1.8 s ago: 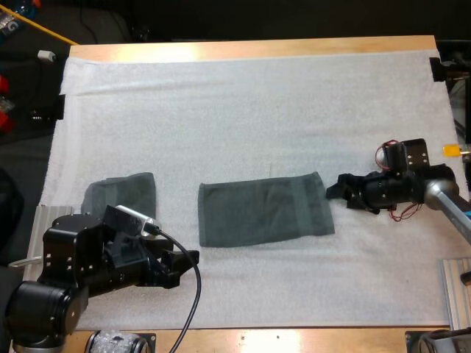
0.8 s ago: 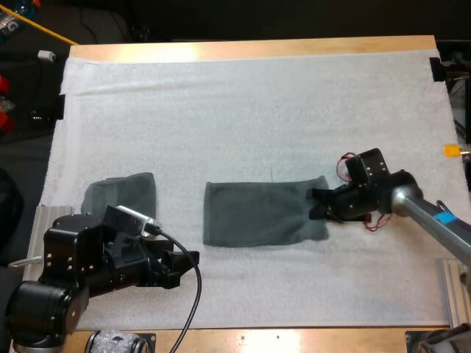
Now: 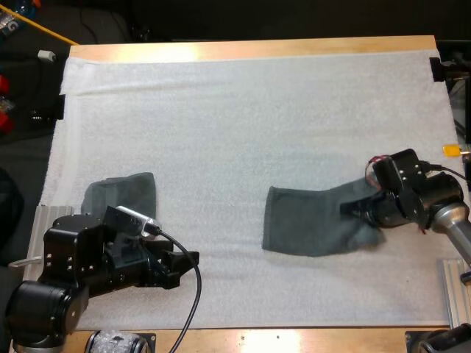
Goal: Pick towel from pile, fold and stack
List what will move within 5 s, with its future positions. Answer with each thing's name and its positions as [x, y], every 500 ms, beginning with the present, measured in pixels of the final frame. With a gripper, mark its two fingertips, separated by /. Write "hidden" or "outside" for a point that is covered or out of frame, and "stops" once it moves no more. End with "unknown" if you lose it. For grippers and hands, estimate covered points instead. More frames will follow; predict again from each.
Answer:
dark gray towel: [322, 220] [302, 221] [295, 222] stops
robot's left gripper: [174, 247]/[197, 252] [174, 247]/[197, 252] [174, 248]/[197, 252] [174, 248]/[197, 252] [174, 247]/[197, 252] [176, 255]/[199, 258] [176, 255]/[199, 258] [176, 254]/[199, 258] [180, 234]/[202, 238] [219, 215]/[243, 212] [250, 223]/[275, 215]
robot's right gripper: [370, 212]/[371, 212] [316, 217]/[317, 217] [288, 215]/[303, 217] [269, 220]/[294, 220] [251, 223]/[275, 224] [247, 224]/[271, 225] [260, 207]/[285, 200] [319, 237]/[350, 225] [359, 244]/[393, 232] [360, 243]/[395, 231] [366, 255]/[402, 243]

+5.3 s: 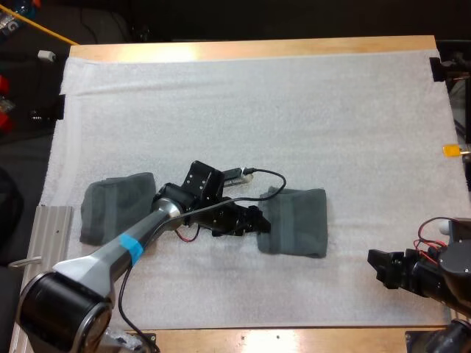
dark gray towel: [293, 222] [295, 222] [292, 220] [283, 216] [238, 204] [150, 200] [124, 202] [123, 206] stops
robot's left gripper: [251, 230]/[276, 221] [255, 231]/[278, 222] [289, 240]/[314, 234] [309, 239]/[312, 239] [243, 212]/[246, 212] [158, 207]/[162, 207] [136, 202]/[140, 202] [127, 208]/[131, 208] [123, 208]/[127, 208] [105, 207]/[130, 208] [86, 213]/[117, 209]

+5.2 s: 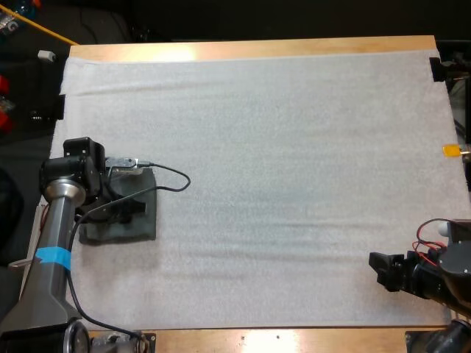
robot's left gripper: [102, 212]/[131, 207] [109, 214]/[138, 209] [115, 219]/[141, 210] [108, 181]/[135, 173] [121, 179]/[151, 176] [117, 181]/[148, 178] [115, 181]/[146, 178] [128, 186]/[160, 189] [102, 205]/[139, 213] [81, 260]/[121, 271] [80, 324]/[119, 336]
robot's right gripper: [370, 259]/[406, 247] [370, 259]/[406, 247] [370, 259]/[406, 247] [367, 254]/[403, 241] [347, 229]/[379, 211] [332, 202]/[366, 186] [389, 166]/[426, 161] [426, 180]/[467, 178] [438, 199]/outside [441, 238]/outside [453, 265]/outside

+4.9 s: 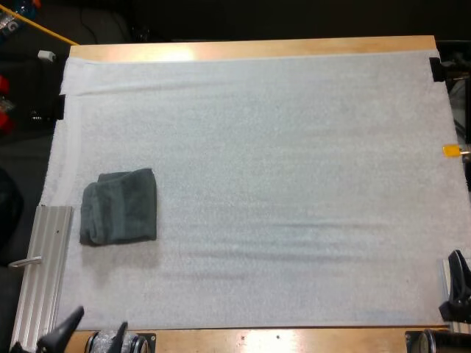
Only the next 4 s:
robot's left gripper: [80, 319]/[119, 331] [91, 323]/[127, 335] [93, 301]/[130, 314] [92, 269]/[131, 284] [118, 255]/[151, 266] [123, 255]/[155, 265] stops
robot's right gripper: [453, 258]/outside [443, 286]/outside [453, 262]/outside [453, 246]/outside [434, 243]/outside [429, 244]/outside [415, 250]/[457, 240] [408, 253]/[449, 240] [408, 253]/[449, 240]

